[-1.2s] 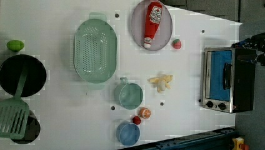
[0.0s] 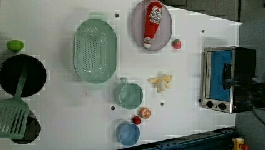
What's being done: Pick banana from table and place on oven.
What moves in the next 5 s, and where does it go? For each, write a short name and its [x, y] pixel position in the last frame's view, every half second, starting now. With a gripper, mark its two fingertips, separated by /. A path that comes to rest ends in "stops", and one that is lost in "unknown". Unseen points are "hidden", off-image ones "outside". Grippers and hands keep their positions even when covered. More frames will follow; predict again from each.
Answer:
peeled toy banana: [162, 82] [162, 82] [162, 82] [162, 82] [166, 80] [169, 77] [179, 75] [207, 75] [236, 75] [259, 76] [259, 82]
black robot gripper: [223, 83]/[236, 98] [188, 81]/[203, 94] [170, 76]/[182, 88] [161, 79]/[172, 90] [163, 77]/[172, 85] [166, 76]/[171, 81] [176, 74]/[178, 77] [205, 74]/[207, 76] [234, 73]/[237, 76] [257, 74]/[260, 76] [257, 80]/[261, 84]

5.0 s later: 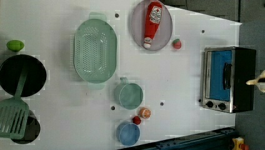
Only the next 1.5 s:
peeled toy banana: [260, 82] [251, 78] stops
black robot gripper: [257, 80]/[260, 83] [259, 79]/[264, 92] [257, 78]/[264, 91] [259, 70]/[264, 83]

